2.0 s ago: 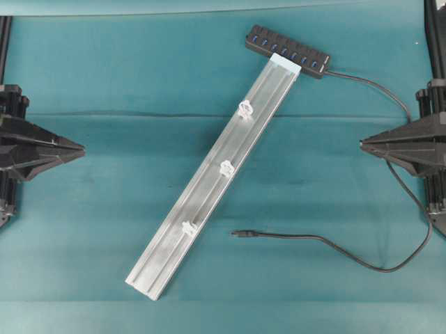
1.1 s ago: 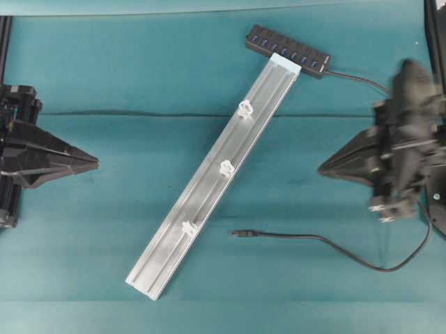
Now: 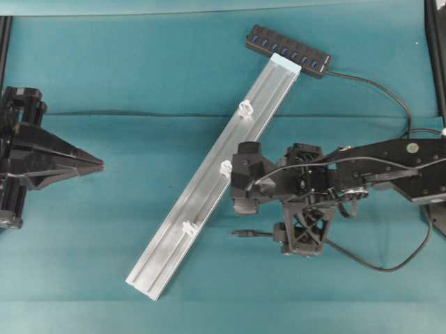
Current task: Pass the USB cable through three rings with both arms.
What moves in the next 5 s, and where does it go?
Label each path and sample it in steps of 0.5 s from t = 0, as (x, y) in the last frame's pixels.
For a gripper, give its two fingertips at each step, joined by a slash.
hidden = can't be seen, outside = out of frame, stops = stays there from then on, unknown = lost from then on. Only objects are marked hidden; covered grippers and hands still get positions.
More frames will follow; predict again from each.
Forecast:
black USB cable: (362, 198) (362, 198) (362, 198) (362, 198) (362, 198) (362, 198) (362, 198) (364, 191) (372, 158) (380, 125) (390, 83)
robot's left gripper: (95, 163)/(95, 163) (96, 163)/(96, 163) (97, 164)/(97, 164) (99, 165)/(99, 165) (100, 165)/(100, 165) (99, 165)/(99, 165) (98, 164)/(98, 164) (98, 164)/(98, 164) (84, 160)/(84, 160) (66, 159)/(66, 159) (90, 157)/(90, 157)
robot's right gripper: (276, 238)/(277, 193) (263, 249)/(265, 209) (271, 255)/(272, 217) (270, 255)/(271, 217) (263, 255)/(264, 218) (263, 245)/(264, 223) (267, 242)/(267, 236) (270, 242)/(270, 236) (272, 183)/(272, 176) (296, 91)/(296, 84) (327, 25)/(326, 19)

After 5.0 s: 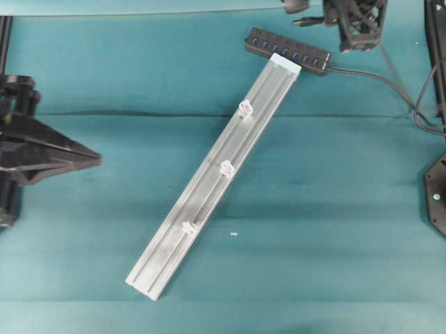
black USB cable: (390, 82) (390, 82) (387, 82) (385, 82) (381, 82) (377, 85) (369, 90) (365, 97) (363, 101) (363, 105) (364, 109)
robot's left gripper: (91, 157)/(91, 157) (105, 149)/(105, 149) (108, 148)/(108, 148) (111, 147)/(111, 147) (111, 142)/(111, 142) (112, 138)/(112, 138) (125, 130)/(125, 130) (148, 105)/(148, 120) (164, 94)/(178, 134) (199, 92)/(216, 125) (222, 95)/(240, 125)
robot's right gripper: (327, 25)/(326, 18) (313, 37)/(311, 31) (293, 64)/(290, 59) (281, 73)/(277, 69) (273, 82)/(269, 78) (265, 92)/(261, 88) (253, 106)/(250, 102) (252, 110)/(249, 105) stops

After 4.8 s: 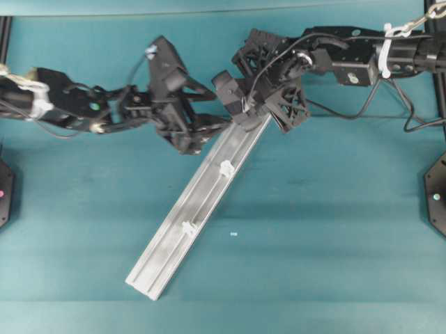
black USB cable: (362, 107) (365, 112) (367, 117) (368, 121) (368, 123) (367, 124) (365, 123) (363, 123) (361, 123) stops
robot's left gripper: (218, 91)/(236, 123) (228, 95)/(246, 123) (236, 110)/(249, 132) (241, 117)/(244, 121) (242, 116)/(245, 120) (241, 121)/(243, 124) (228, 131)/(230, 135) (220, 132)/(222, 135) (213, 134)/(215, 137) stops
robot's right gripper: (250, 111)/(247, 106) (249, 110)/(246, 105) (249, 110)/(246, 105) (252, 112)/(249, 108) (251, 112)/(248, 107) (260, 128)/(240, 91) (260, 125)/(243, 86) (250, 130)/(232, 90) (238, 135)/(221, 95) (233, 132)/(223, 108) (228, 127)/(226, 123)

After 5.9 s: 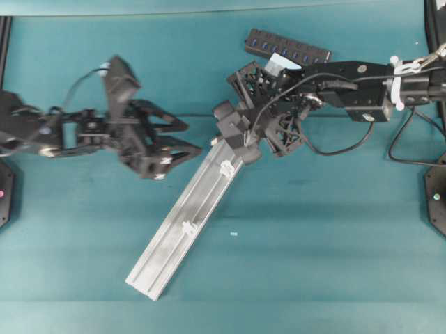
black USB cable: (358, 122) (357, 122) (355, 120) (355, 120) (355, 120) (355, 120) (355, 120) (355, 120) (351, 119) (348, 118) (348, 118)
robot's left gripper: (188, 122)/(204, 151) (141, 125)/(153, 153) (131, 125)/(142, 152) (130, 124)/(141, 152) (130, 124)/(141, 152) (130, 123)/(141, 151) (130, 123)/(141, 151) (130, 123)/(141, 151) (130, 123)/(141, 151) (130, 123)/(141, 152) (131, 128)/(142, 156)
robot's right gripper: (242, 126)/(239, 121) (252, 130)/(249, 126) (253, 146)/(249, 142) (250, 148)/(246, 145) (246, 145)/(243, 141) (250, 143)/(247, 139) (252, 139)/(248, 135) (251, 141)/(247, 138) (249, 146)/(245, 143) (237, 155)/(233, 152) (237, 162)/(233, 159)

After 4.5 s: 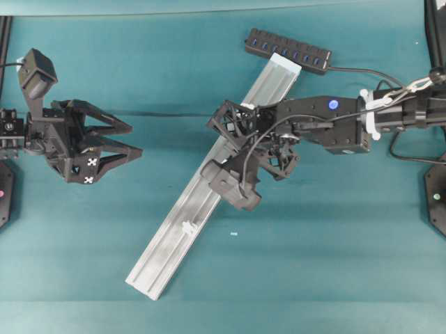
black USB cable: (348, 118) (348, 118) (347, 118) (347, 118) (347, 118) (347, 118) (347, 118) (347, 118) (347, 118) (344, 117) (338, 115)
robot's left gripper: (130, 123)/(141, 151) (131, 127)/(142, 155) (158, 148)/(167, 179) (197, 157)/(209, 187) (213, 158)/(227, 188) (219, 159)/(229, 179) (221, 171)/(223, 174) (222, 170)/(224, 174) (222, 171)/(224, 175) (208, 177)/(210, 180) (203, 190)/(205, 194)
robot's right gripper: (237, 155)/(233, 152) (237, 162)/(233, 159) (234, 163)/(230, 160) (234, 161)/(230, 157) (234, 161)/(230, 157) (234, 161)/(230, 157) (234, 161)/(230, 157) (234, 161)/(230, 157) (251, 177)/(224, 144) (242, 166)/(222, 128) (233, 181)/(211, 143)

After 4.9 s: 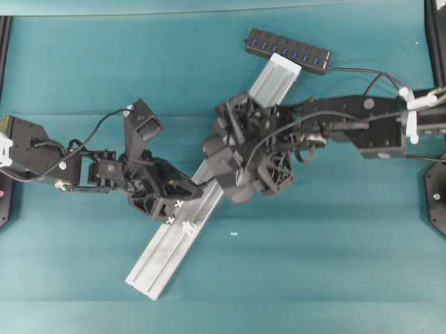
black USB cable: (339, 115) (334, 114) (334, 114) (334, 115) (332, 115) (331, 116) (328, 118) (325, 121) (322, 124) (319, 124) (316, 122)
robot's left gripper: (202, 188)/(204, 192) (203, 191)/(205, 194) (203, 191)/(205, 194) (198, 192)/(200, 195) (186, 184)/(202, 209) (149, 178)/(161, 207) (128, 184)/(137, 215) (128, 184)/(137, 215) (127, 187)/(136, 217) (129, 200)/(140, 229) (158, 221)/(167, 250)
robot's right gripper: (235, 176)/(214, 138) (224, 188)/(205, 155) (221, 192)/(210, 174) (213, 181)/(211, 177) (218, 179)/(215, 175) (219, 185)/(215, 181) (211, 194)/(207, 191) (211, 198)/(207, 195) (201, 209)/(197, 206) (197, 218)/(193, 215) (195, 222)/(191, 219)

